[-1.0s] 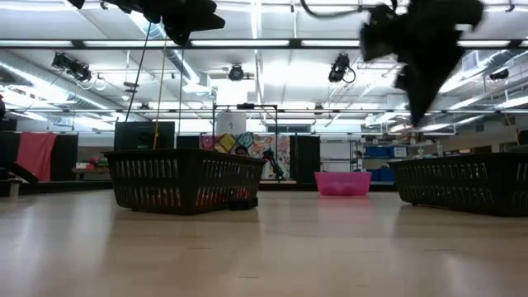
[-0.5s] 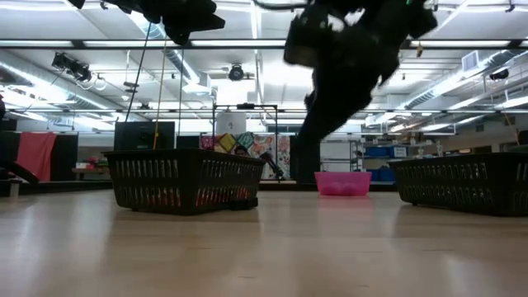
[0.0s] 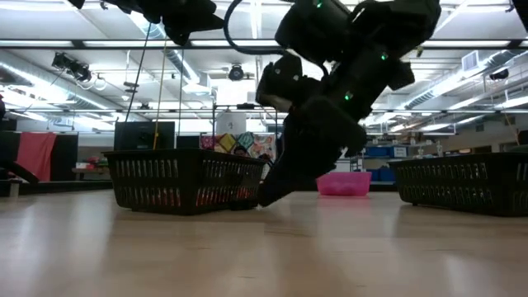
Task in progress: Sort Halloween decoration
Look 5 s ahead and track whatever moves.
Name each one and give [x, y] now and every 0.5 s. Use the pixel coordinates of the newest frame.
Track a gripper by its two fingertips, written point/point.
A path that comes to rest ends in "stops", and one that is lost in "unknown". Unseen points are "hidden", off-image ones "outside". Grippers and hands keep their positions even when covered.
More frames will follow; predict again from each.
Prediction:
small black object: [243, 204] [250, 204] [256, 204] [329, 159] [417, 110] hidden hidden hidden hidden hidden hidden
black plastic basket: [185, 181] [180, 180] [175, 180] stops
robot's left gripper: [222, 21]/[216, 9] [221, 22]/[216, 11] [221, 22]/[216, 11] [221, 22]/[216, 11] [222, 21]/[216, 10] [231, 15]/[226, 5] [231, 10]/outside [222, 20]/[217, 5] [193, 17]/[185, 3] [156, 34]/[148, 20] [143, 44]/[135, 31]
robot's right gripper: [261, 199]/[260, 197] [244, 209]/[244, 206] [259, 208]/[258, 208] [327, 164]/[326, 164] [428, 107]/[426, 108] [478, 157]/[474, 157] [470, 171]/[464, 168] [461, 167]/[453, 163] [399, 98]/[399, 103] [386, 42]/[387, 49] [393, 42]/[394, 48]

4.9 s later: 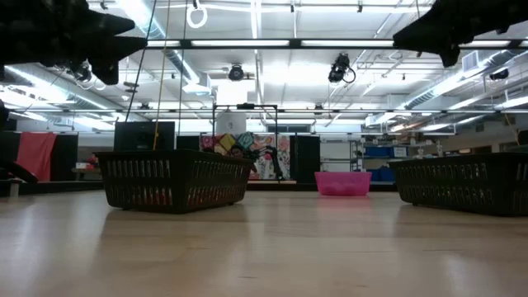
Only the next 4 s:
robot's left gripper: [144, 40]/[135, 26] [145, 56]/[137, 46] [144, 49]/[137, 39] stops
robot's right gripper: [392, 38]/[393, 44] [405, 67]/[406, 72] [411, 84]/[412, 90] [410, 79]/[411, 86] stops

